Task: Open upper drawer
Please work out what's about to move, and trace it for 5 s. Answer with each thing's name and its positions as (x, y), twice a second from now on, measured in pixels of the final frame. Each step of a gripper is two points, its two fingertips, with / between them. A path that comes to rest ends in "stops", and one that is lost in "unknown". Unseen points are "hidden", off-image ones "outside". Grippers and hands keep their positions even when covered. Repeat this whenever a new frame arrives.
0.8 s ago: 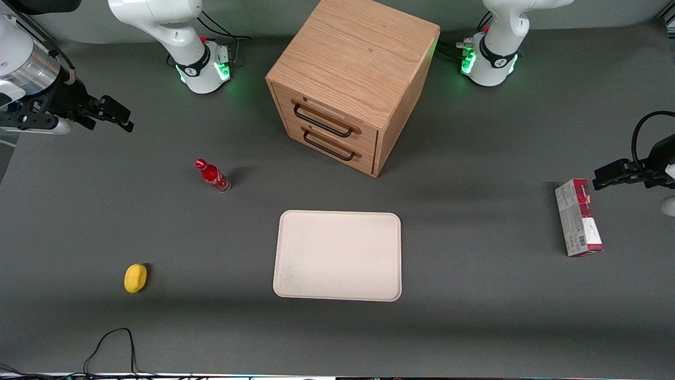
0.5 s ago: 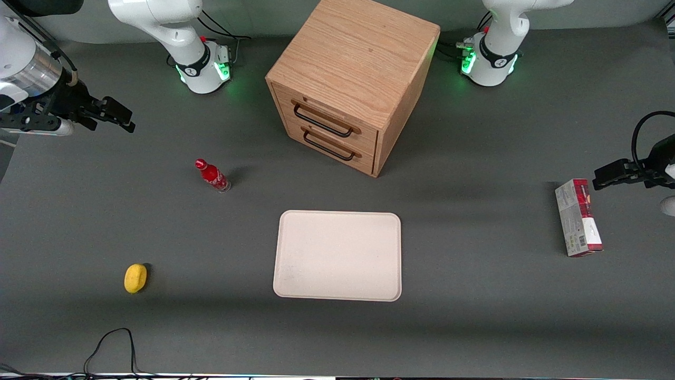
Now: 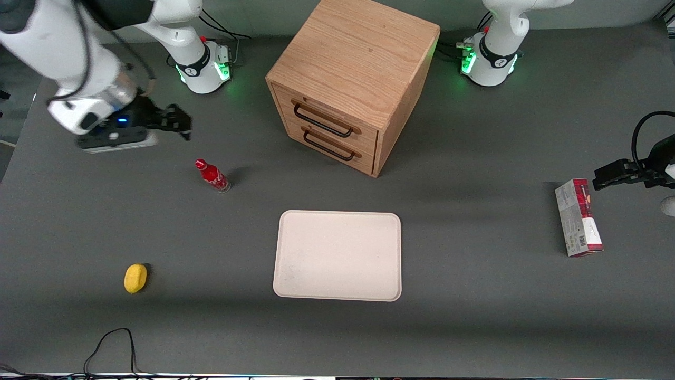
wooden upper drawer with black handle: (346, 82) (346, 82) (346, 82) (346, 82) (346, 82) (336, 100) (312, 140) (304, 153) stops
gripper: (149, 143)/(188, 138) (240, 127)/(273, 105) (277, 124)/(297, 92) (297, 142)/(315, 113) (306, 151)/(324, 124) (295, 168)/(314, 141) (259, 217)/(281, 191) (243, 232)/(267, 205) (194, 249)/(226, 221) (113, 204)/(150, 188) (98, 138)/(136, 133)

